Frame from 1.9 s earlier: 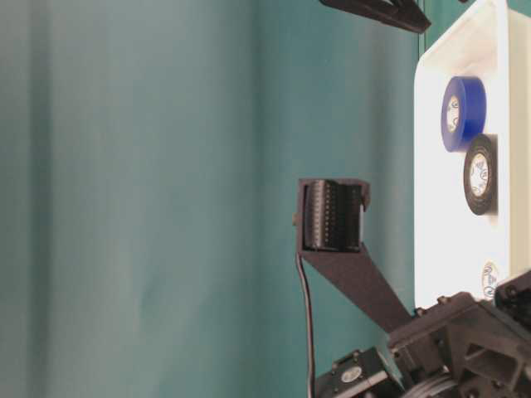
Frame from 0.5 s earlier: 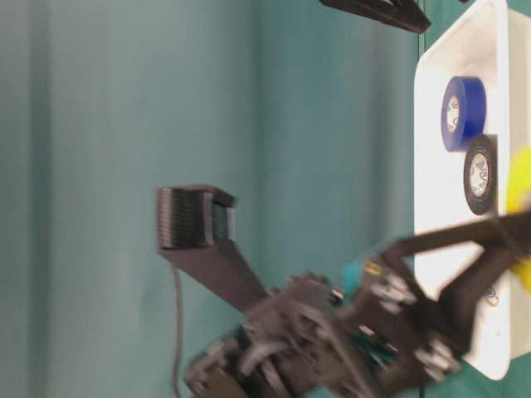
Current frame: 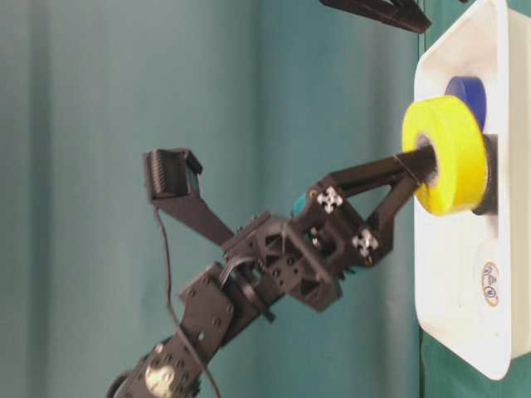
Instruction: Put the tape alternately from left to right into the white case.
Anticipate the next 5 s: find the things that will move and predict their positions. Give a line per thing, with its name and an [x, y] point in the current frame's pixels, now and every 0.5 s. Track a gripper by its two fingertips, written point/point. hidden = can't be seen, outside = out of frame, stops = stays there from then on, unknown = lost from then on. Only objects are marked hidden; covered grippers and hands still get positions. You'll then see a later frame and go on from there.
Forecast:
yellow tape roll: [445, 155] [441, 129] [464, 120] [484, 97] [487, 90] stops
left gripper: [435, 159]/[431, 154] [436, 132]/[432, 129] [441, 124]/[435, 120] [449, 113]/[440, 108] [452, 116]/[442, 110] [461, 148]/[450, 144] [482, 233]/[458, 225] [497, 302]/[452, 286] [498, 315]/[452, 298] stops
right gripper: [429, 27]/[466, 0] [444, 28]/[484, 1] [443, 30]/[484, 3] [443, 30]/[484, 3] [443, 30]/[484, 3] [443, 30]/[484, 3] [443, 30]/[484, 3] [443, 30]/[484, 2] [446, 24]/[488, 1] [455, 8]/[498, 0] outside

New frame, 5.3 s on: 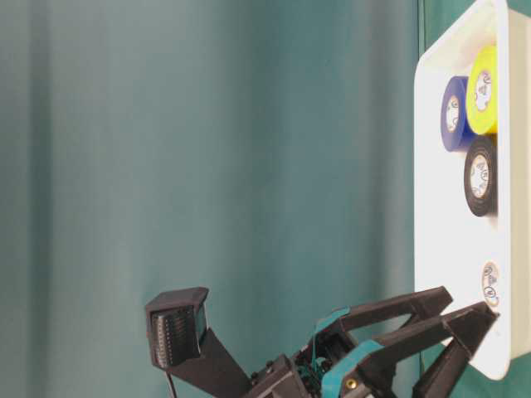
red tape roll: hidden hidden hidden hidden hidden hidden hidden [491, 70] [449, 136] [420, 175] [421, 186]
left gripper: [498, 315]/[452, 298] [500, 315]/[454, 298] [502, 315]/[456, 298] [504, 315]/[457, 299] [505, 316]/[458, 300] [505, 317]/[459, 300] [506, 317]/[459, 300] [507, 318]/[460, 301] [509, 320]/[461, 302] stops
right gripper: outside outside outside outside outside outside outside [476, 77]/[486, 71] [435, 141]/[442, 138] [411, 176]/[416, 174] [410, 182]/[414, 180]

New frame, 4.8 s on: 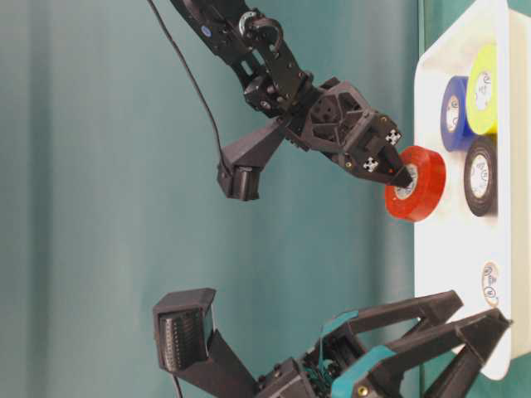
red tape roll: [415, 183] [431, 191] [448, 198] [464, 206] stops
left gripper: [511, 322]/[463, 303] [511, 322]/[463, 303] [511, 322]/[463, 303] [511, 322]/[463, 303] [505, 316]/[458, 298] [500, 310]/[453, 293] [490, 299]/[450, 288] [469, 274]/[450, 283] [470, 223]/[465, 243] [501, 140]/[498, 156] [529, 57]/[529, 70]
right gripper: [407, 183]/[412, 182] [413, 180]/[419, 178] [420, 178]/[426, 175] [426, 175]/[433, 171] [425, 134]/[445, 124] [425, 92]/[458, 77] [425, 60]/[468, 39] [427, 59]/[469, 38] [429, 57]/[473, 34] [433, 53]/[477, 30] [437, 49]/[482, 25]

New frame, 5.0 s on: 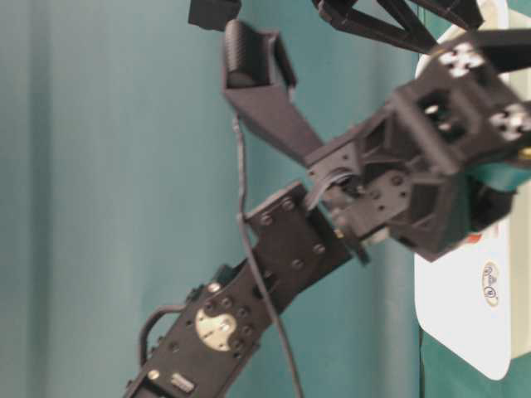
green tape roll: hidden hidden hidden hidden hidden hidden hidden [475, 256] [434, 272] [445, 275] [456, 277]
left gripper: [529, 58]/[529, 70] [529, 32]/[529, 44] [529, 28]/[529, 36] [529, 33]/[529, 37] [529, 71]/[529, 73] [529, 109]/[529, 109] [502, 184]/[499, 183] [464, 257]/[458, 254] [424, 273]/[421, 271] [426, 276]/[421, 272] [428, 278]/[422, 273]
right gripper: [436, 49]/[482, 25] [441, 46]/[487, 22] [444, 44]/[491, 18] stops

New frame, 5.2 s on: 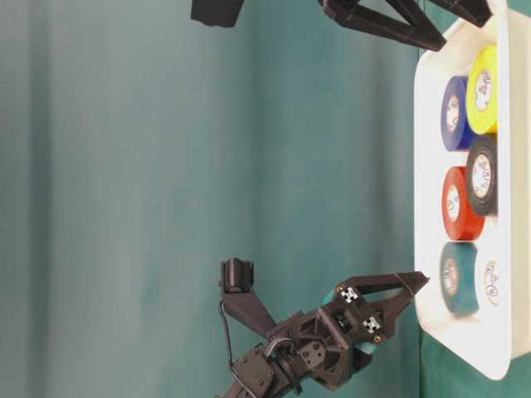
left gripper: [429, 279]/[422, 274] [441, 273]/[433, 267] [473, 278]/[451, 270] [500, 304]/[457, 291] [486, 338]/[445, 319] [472, 372]/[432, 347] [441, 393]/[405, 380] outside outside outside outside
right gripper: [445, 45]/[491, 19] [443, 48]/[489, 22] [442, 51]/[486, 24] [435, 50]/[479, 23] [420, 43]/[462, 16] [405, 37]/[444, 9] [381, 14]/[416, 2] outside outside outside outside

